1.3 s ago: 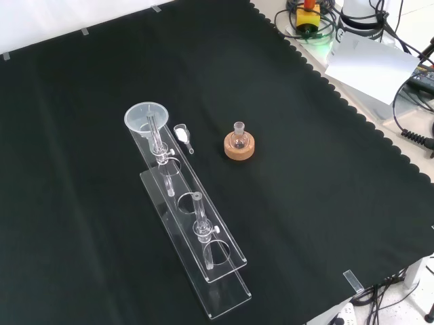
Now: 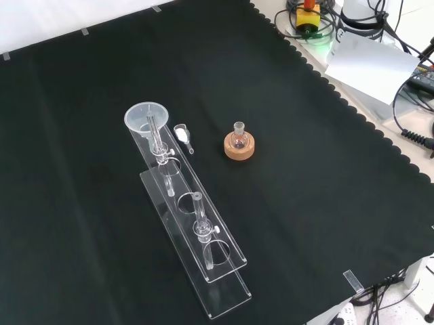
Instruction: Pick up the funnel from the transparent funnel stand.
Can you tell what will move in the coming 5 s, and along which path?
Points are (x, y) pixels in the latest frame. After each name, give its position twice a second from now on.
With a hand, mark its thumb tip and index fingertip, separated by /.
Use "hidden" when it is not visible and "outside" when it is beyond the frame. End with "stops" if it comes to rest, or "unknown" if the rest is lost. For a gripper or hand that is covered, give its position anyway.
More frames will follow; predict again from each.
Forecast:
five-fingered robot hand: outside outside (186, 19)/(139, 13) (183, 55)/(128, 48) (186, 83)/(124, 79) (183, 105)/(118, 105) (183, 111)/(116, 113) (183, 117)/(113, 121) (182, 122)/(113, 127) (181, 125)/(115, 131) (178, 125)/(121, 133)

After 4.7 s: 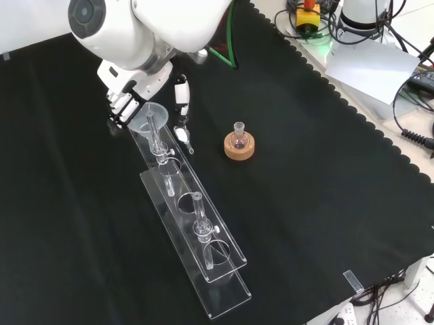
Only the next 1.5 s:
translucent plastic funnel: (146, 123) (150, 119) (149, 99) (147, 77)
five-fingered robot hand: (180, 127)/(115, 133) (179, 122)/(121, 129) (180, 104)/(119, 106) (180, 83)/(115, 82)

